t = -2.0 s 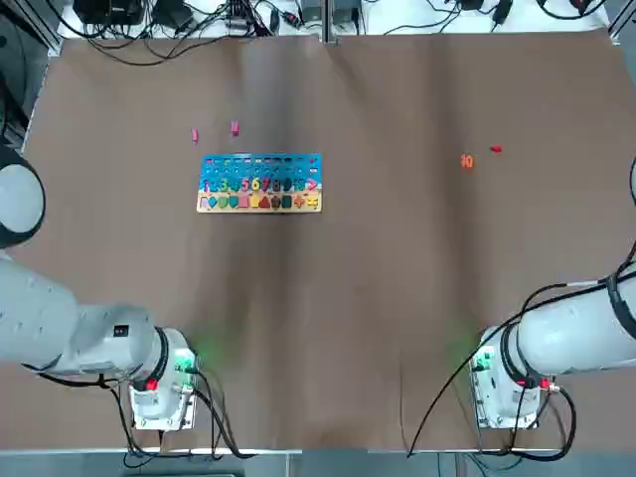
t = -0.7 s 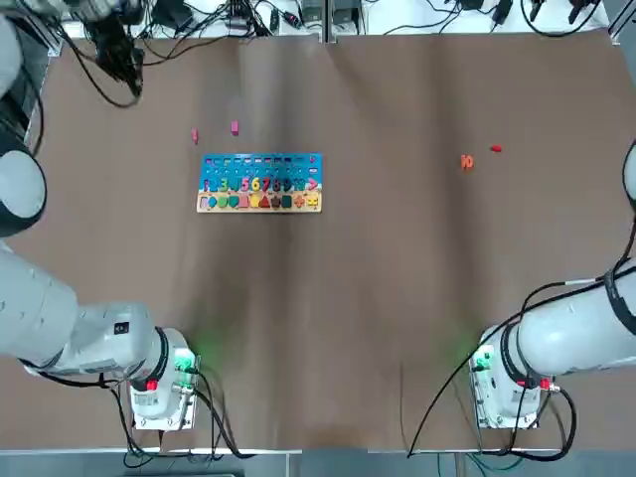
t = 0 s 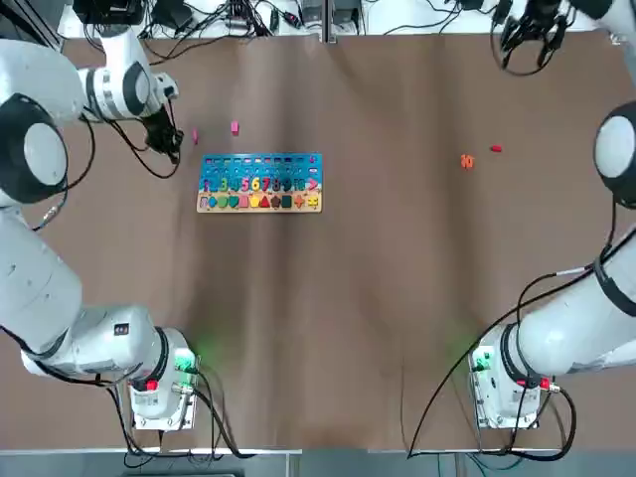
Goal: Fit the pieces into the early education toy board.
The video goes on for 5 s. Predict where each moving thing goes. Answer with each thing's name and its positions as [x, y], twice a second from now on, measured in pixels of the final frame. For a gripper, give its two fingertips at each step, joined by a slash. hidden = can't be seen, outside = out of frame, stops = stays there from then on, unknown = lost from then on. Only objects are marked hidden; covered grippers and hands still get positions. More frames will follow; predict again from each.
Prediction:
blue number and shape puzzle board: [259, 183] [259, 183] [261, 183] [281, 182] [307, 181] [341, 179] [358, 178] stops
left gripper: [174, 164]/[178, 162] [186, 183]/[190, 181] [198, 186]/[202, 184] [217, 187]/[221, 185] [243, 188]/[247, 186] [277, 188]/[281, 186] [294, 181]/[300, 179] [275, 146]/[287, 143] [241, 112]/[257, 109] [225, 120]/[243, 117] [226, 127]/[242, 124]
right gripper: [504, 66]/[540, 68] [487, 103]/[518, 105] [476, 135]/[504, 136] [474, 143]/[496, 144] [470, 150]/[490, 151] [465, 156]/[484, 157] [463, 162]/[482, 163] [462, 163]/[481, 164] stops

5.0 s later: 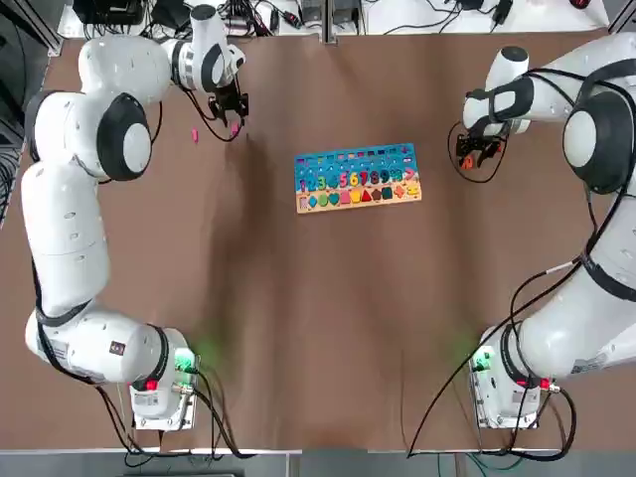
pink rectangular piece: [235, 128] [235, 128] [235, 128] [235, 128] [235, 128] [235, 128] [235, 128] [235, 128] [234, 127] [241, 126] [274, 149]
left gripper: [226, 127]/[242, 124] [225, 129]/[241, 126] [227, 131]/[241, 128] [229, 132]/[240, 130] [230, 132]/[240, 130] [230, 132]/[240, 130] [230, 132]/[240, 130] [231, 131]/[240, 129] [230, 129]/[239, 127] [237, 128]/[246, 125] [270, 150]/[280, 147]

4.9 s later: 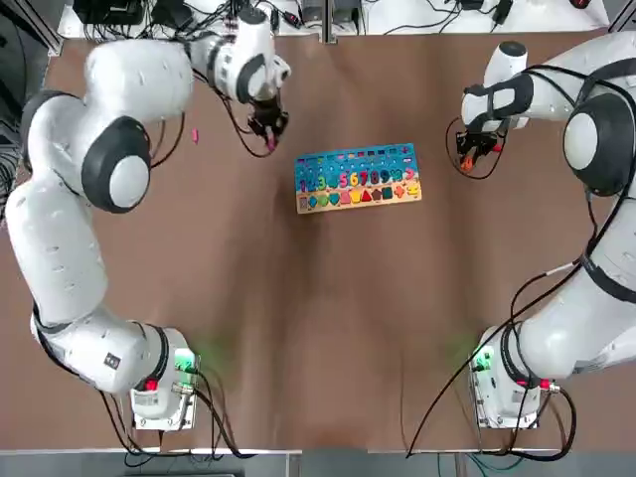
pink rectangular piece: [270, 144] [287, 170] [301, 191] [301, 197] [302, 197] stops
orange number 10 piece: [467, 163] [465, 152] [461, 142] [444, 145] [438, 147] [428, 150] [418, 152] [404, 161] [398, 169] stops
left gripper: [266, 145]/[276, 142] [283, 171]/[293, 169] [297, 193]/[307, 191] [296, 198]/[306, 196] [297, 198]/[307, 196] stops
right gripper: [461, 163]/[473, 164] [459, 152]/[472, 153] [455, 142]/[468, 143] [438, 145]/[451, 146] [432, 147]/[445, 147] [422, 149]/[435, 150] [412, 151]/[425, 152] [399, 160]/[412, 161] [392, 169]/[405, 169] stops

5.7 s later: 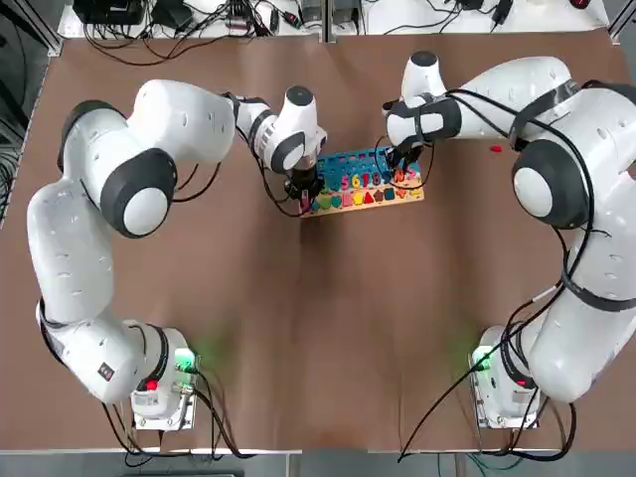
right gripper: [393, 175]/[405, 174] [394, 176]/[406, 175] [394, 176]/[406, 175] [394, 176]/[407, 175] [394, 176]/[407, 175] [394, 176]/[408, 175] [394, 176]/[408, 175] [394, 175]/[408, 174] [395, 173]/[410, 172] [419, 159]/[438, 161] [458, 139]/[484, 144]

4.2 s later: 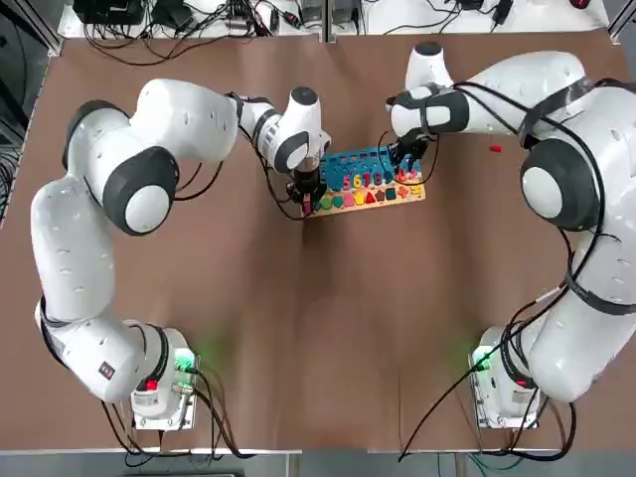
right gripper: [396, 172]/[410, 171] [435, 151]/[456, 154] [474, 130]/[502, 137] [489, 126]/[516, 134] [491, 128]/[516, 134] [493, 131]/[516, 135] [491, 137]/[514, 140] [490, 143]/[511, 146] [489, 148]/[508, 151] stops

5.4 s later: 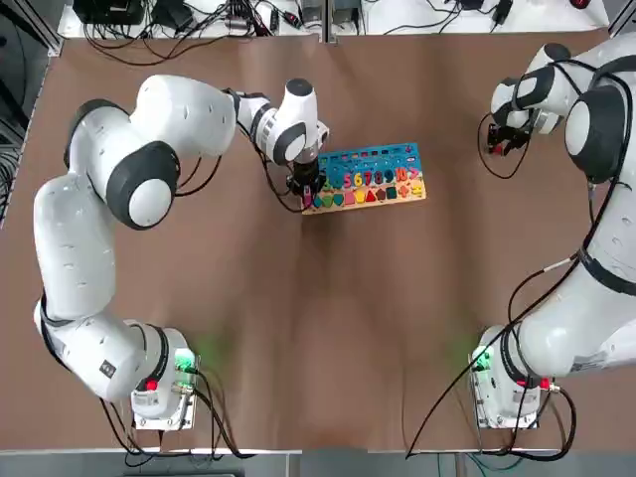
small red bar piece: [496, 149] [496, 149] [496, 149] [496, 149] [496, 149] [496, 149] [496, 149] [496, 149] [488, 147] [459, 142] [423, 147]
right gripper: [489, 152]/[505, 155] [489, 151]/[504, 154] [490, 150]/[504, 153] [490, 150]/[503, 153] [491, 149]/[503, 152] [491, 149]/[503, 152] [491, 149]/[502, 152] [491, 149]/[502, 152] [483, 147]/[494, 150] [454, 142]/[465, 145] [418, 147]/[429, 150]

